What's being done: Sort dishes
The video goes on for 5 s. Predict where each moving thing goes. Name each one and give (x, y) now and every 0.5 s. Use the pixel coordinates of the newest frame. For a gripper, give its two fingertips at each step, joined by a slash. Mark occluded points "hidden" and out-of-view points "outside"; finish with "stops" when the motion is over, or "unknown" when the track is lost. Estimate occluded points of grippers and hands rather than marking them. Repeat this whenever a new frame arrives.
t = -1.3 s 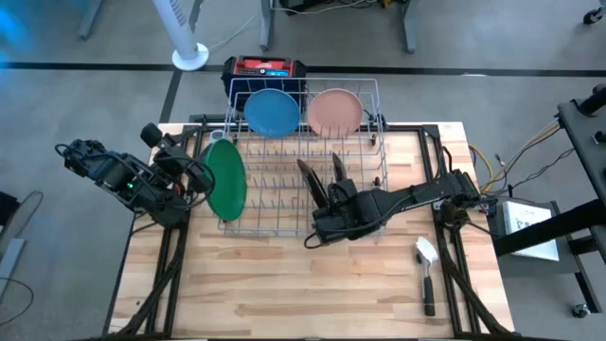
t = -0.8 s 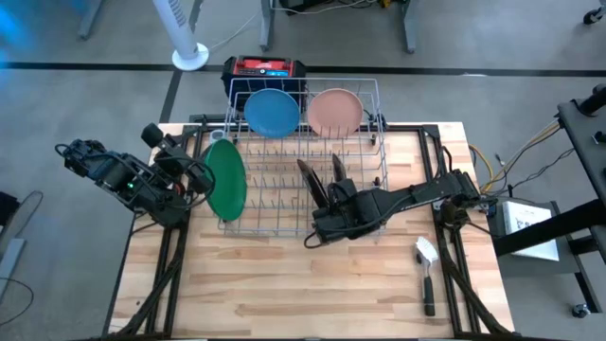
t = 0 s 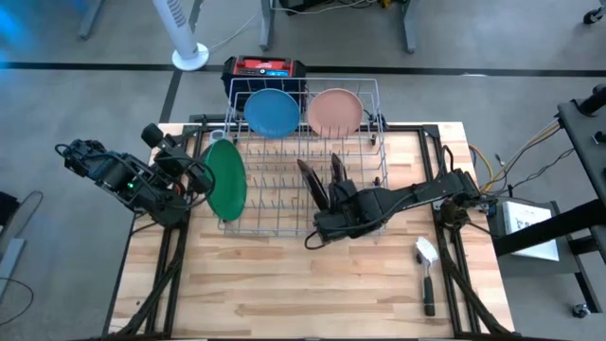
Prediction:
robot's left gripper: (199, 130)/(211, 144) (201, 132)/(213, 145) (228, 151)/(236, 168) (241, 166)/(248, 184) (268, 204)/(271, 223) (253, 219)/(258, 237) (275, 207)/(276, 223) (247, 201)/(248, 215) (235, 198)/(236, 212) (227, 238)/(223, 248) (221, 234)/(221, 235)
robot's right gripper: (338, 211)/(350, 206) (343, 226)/(354, 217) (349, 222)/(355, 210) (375, 210)/(380, 198) (356, 239)/(356, 226) (363, 231)/(363, 221) (358, 219)/(357, 211) (375, 209)/(375, 204) (379, 201)/(379, 198) stops

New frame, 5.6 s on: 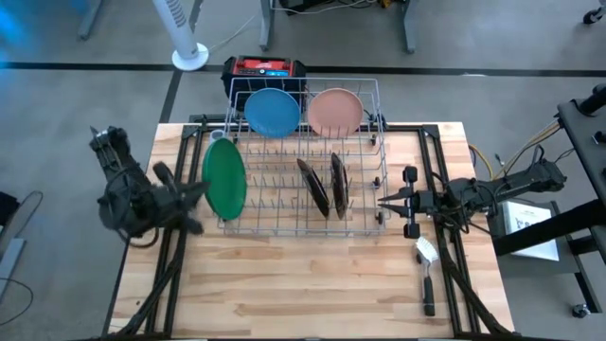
robot's left gripper: (212, 181)/(212, 181) (191, 135)/(191, 135) (185, 136)/(186, 136) (177, 134)/(177, 134) (180, 137)/(180, 137) (191, 147)/(191, 147) (186, 144)/(186, 144) (177, 140)/(177, 140) (176, 142)/(176, 142) (180, 146)/(180, 146) (183, 147)/(183, 147)
robot's right gripper: (378, 204)/(377, 201) (377, 204)/(377, 201) (378, 203)/(378, 201) (377, 205)/(377, 202) (377, 205)/(377, 202) (377, 205)/(377, 202) (377, 205)/(377, 202) (377, 204)/(377, 203) (379, 204)/(379, 202) (398, 192)/(398, 192) (391, 197)/(391, 197)

